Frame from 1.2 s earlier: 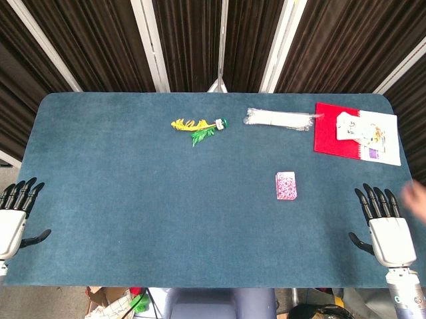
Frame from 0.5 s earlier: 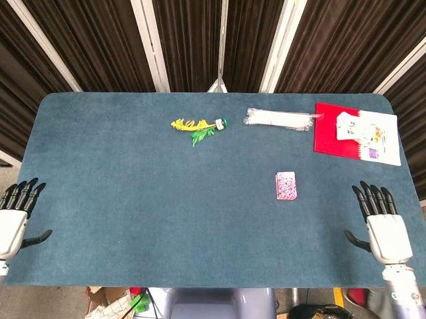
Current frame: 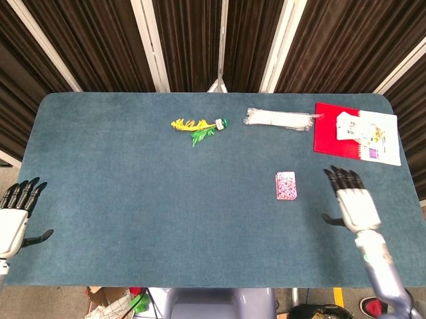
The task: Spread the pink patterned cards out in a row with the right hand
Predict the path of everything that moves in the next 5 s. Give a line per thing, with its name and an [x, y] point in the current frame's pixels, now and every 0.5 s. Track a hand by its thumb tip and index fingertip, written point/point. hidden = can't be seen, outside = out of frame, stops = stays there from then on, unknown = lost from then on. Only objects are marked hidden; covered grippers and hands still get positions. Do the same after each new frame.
pink patterned card stack: [286, 185] [286, 185] [286, 185] [286, 185] [286, 186] [284, 186] [273, 184] [260, 188] [257, 191] [259, 192] [262, 191]
pink patterned card stack: [286, 186] [286, 186] [286, 186] [286, 186] [286, 187] [283, 187] [273, 185] [259, 189] [256, 192] stops
right robot hand: [322, 215]/[324, 169] [290, 206]/[286, 164] [283, 202]/[278, 163] [282, 201]/[279, 165] [282, 201]/[280, 169] [281, 200]/[280, 171] [272, 199]/[269, 169] [259, 202]/[255, 172] [256, 206]/[250, 173] [258, 206]/[252, 174] [261, 205]/[256, 176]

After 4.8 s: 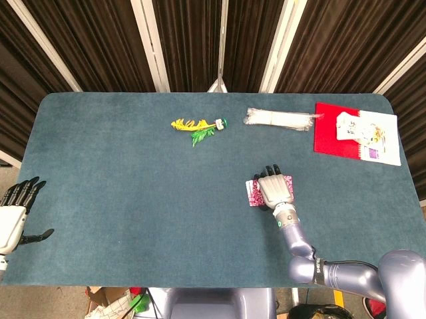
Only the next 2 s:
pink patterned card stack: [261, 191] [264, 190] [294, 181] [307, 186] [309, 188]
right robot hand: [260, 206]/[254, 177] [264, 205]/[259, 175] [295, 197]/[293, 165] [306, 201]/[306, 171] [310, 205]/[309, 169]

